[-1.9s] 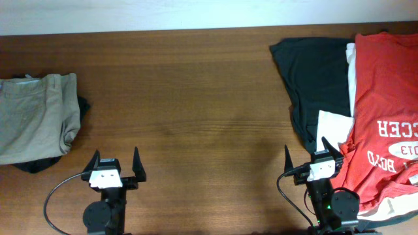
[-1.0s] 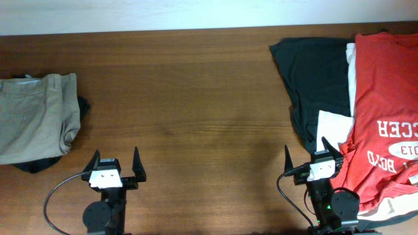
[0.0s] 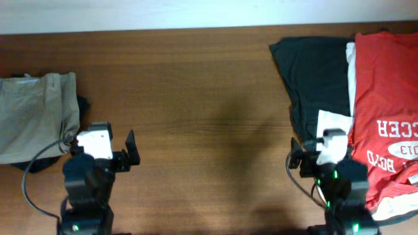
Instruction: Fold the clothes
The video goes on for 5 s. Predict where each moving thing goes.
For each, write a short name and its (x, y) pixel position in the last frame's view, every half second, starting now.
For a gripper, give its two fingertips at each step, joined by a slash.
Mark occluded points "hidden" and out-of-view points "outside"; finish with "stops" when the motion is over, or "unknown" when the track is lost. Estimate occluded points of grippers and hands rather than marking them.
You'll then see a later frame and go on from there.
red printed T-shirt: (387, 121) (383, 121) (382, 121) (382, 117) (346, 105) (285, 96) (271, 104) (216, 84) (210, 84) (197, 88) (199, 86)
robot's left gripper: (94, 135)/(131, 132) (96, 127)/(133, 125) (96, 127)/(133, 125) (96, 126)/(133, 125) (95, 122)/(132, 120) (95, 121)/(132, 120) (192, 135)/(214, 130) (81, 63)/(107, 47) (204, 118)/(219, 112) (126, 139)/(150, 121) (168, 135)/(182, 121)
robot's right gripper: (293, 138)/(328, 137) (317, 158)/(342, 172) (319, 163)/(338, 173) (329, 167)/(336, 171) (323, 84)/(323, 84) (189, 86)/(212, 69) (285, 89)/(315, 95) (289, 93)/(320, 99) (290, 95)/(320, 100) (293, 95)/(324, 101) (293, 97)/(325, 102)

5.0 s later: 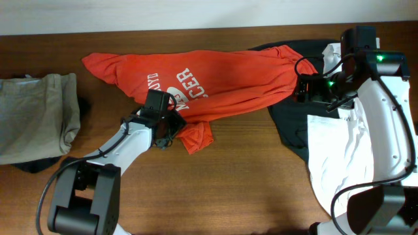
red printed T-shirt: (199, 86) (184, 101) (178, 106) (178, 106) (176, 105) (166, 95) (178, 81) (192, 72) (197, 30) (199, 76) (199, 102)
dark garment: (332, 110) (332, 110) (332, 110) (337, 110) (359, 112) stops
robot's left gripper: (168, 135)/(182, 121) (154, 142)/(154, 142) (91, 151)/(91, 151) (92, 152)/(92, 152) (91, 151)/(91, 151) (90, 149)/(90, 149) (45, 59)/(45, 59) (72, 14)/(72, 14) (111, 63)/(111, 63) (139, 153)/(139, 153) (105, 175)/(105, 175)
robot's right gripper: (293, 97)/(325, 102) (294, 98)/(325, 103) (264, 115)/(265, 115) (297, 81)/(299, 81) (269, 119)/(285, 123) (251, 140)/(251, 140) (323, 30)/(323, 30) (331, 1)/(332, 1) (335, 39)/(335, 39) (311, 139)/(312, 139) (306, 167)/(306, 167)

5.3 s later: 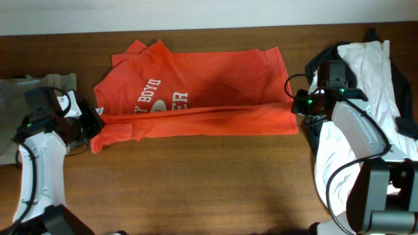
red printed T-shirt: (195, 93) (197, 95) (200, 96) (203, 98) (205, 101) (206, 103) (202, 105) (199, 115) (199, 115) (202, 113) (194, 120)
robot's left gripper: (101, 125)/(101, 125) (107, 123)/(127, 111) (98, 143)/(112, 136) (76, 135)/(76, 135) (88, 119)/(108, 115) (146, 123)/(146, 123) (113, 127)/(115, 126) (106, 173)/(106, 173) (81, 153)/(101, 138) (81, 153)/(102, 139) (103, 160)/(105, 159)
robot's right gripper: (299, 110)/(299, 110) (286, 103)/(300, 108) (303, 132)/(303, 132) (305, 132)/(305, 132) (306, 133)/(306, 133) (306, 133)/(306, 133) (307, 137)/(307, 137) (306, 159)/(306, 159) (293, 133)/(306, 136) (301, 103)/(313, 108) (291, 140)/(300, 143)

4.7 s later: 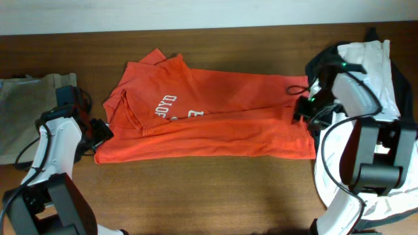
red printed T-shirt: (202, 113) (188, 125) (187, 126) (194, 131) (194, 131) (194, 131) (200, 133) (199, 147) (199, 152) stops
robot's left gripper: (79, 154)/(103, 138) (85, 178)/(85, 178) (73, 166)/(89, 149) (102, 83)/(124, 80) (135, 70)/(148, 71) (131, 56)/(131, 56) (120, 83)/(120, 83) (103, 98)/(103, 98) (104, 152)/(104, 152) (102, 160)/(102, 160) (106, 155)/(121, 151)
robot's right gripper: (293, 121)/(308, 127) (290, 149)/(300, 151) (292, 157)/(298, 158) (291, 124)/(321, 131) (289, 119)/(319, 126) (279, 78)/(303, 83) (293, 93)/(294, 93) (309, 115)/(309, 115) (313, 141)/(313, 141) (305, 158)/(316, 159) (299, 151)/(315, 154)

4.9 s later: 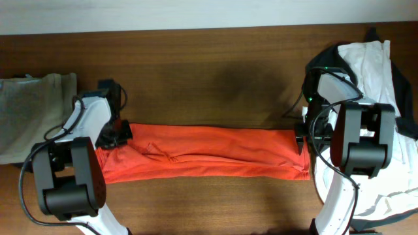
red printed T-shirt: (200, 153) (199, 153) (199, 153) (199, 153) (202, 151) (207, 149) (198, 149) (189, 150) stops
robot's left gripper: (111, 149)/(118, 147) (93, 127)/(116, 120) (97, 127)/(121, 120) (97, 128)/(121, 120) (97, 129)/(122, 121) (96, 130)/(122, 121) (91, 134)/(117, 125) (91, 134)/(117, 125) (91, 135)/(117, 125) (92, 134)/(118, 125) (91, 140)/(122, 129)
robot's right gripper: (300, 154)/(316, 155) (298, 152)/(316, 156) (289, 156)/(307, 160) (328, 140)/(353, 154) (285, 153)/(310, 155) (292, 154)/(292, 154) (264, 129)/(264, 129) (225, 142)/(226, 142) (212, 144)/(233, 132) (216, 142)/(216, 142) (228, 149)/(248, 142)

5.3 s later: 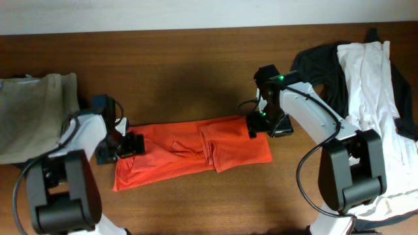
red printed T-shirt: (189, 149) (192, 146) (164, 140) (168, 139) (168, 139) (175, 141) (190, 146) (200, 142) (201, 142) (167, 114) (43, 91)
robot's left gripper: (114, 159)/(142, 152) (134, 148)/(135, 147) (151, 121)/(152, 121) (188, 129)/(201, 130) (139, 106)/(156, 104) (141, 114)/(157, 111) (150, 126)/(160, 124) (150, 153)/(158, 151) (181, 118)/(196, 119) (154, 97)/(155, 97) (19, 79)/(20, 78)
robot's right gripper: (251, 138)/(275, 136) (262, 133)/(286, 134) (277, 129)/(302, 132) (277, 129)/(303, 132) (184, 143)/(196, 132) (220, 156)/(222, 154) (217, 158)/(233, 153) (226, 132)/(244, 123) (234, 111)/(261, 99) (239, 113)/(267, 101) (245, 109)/(274, 99)

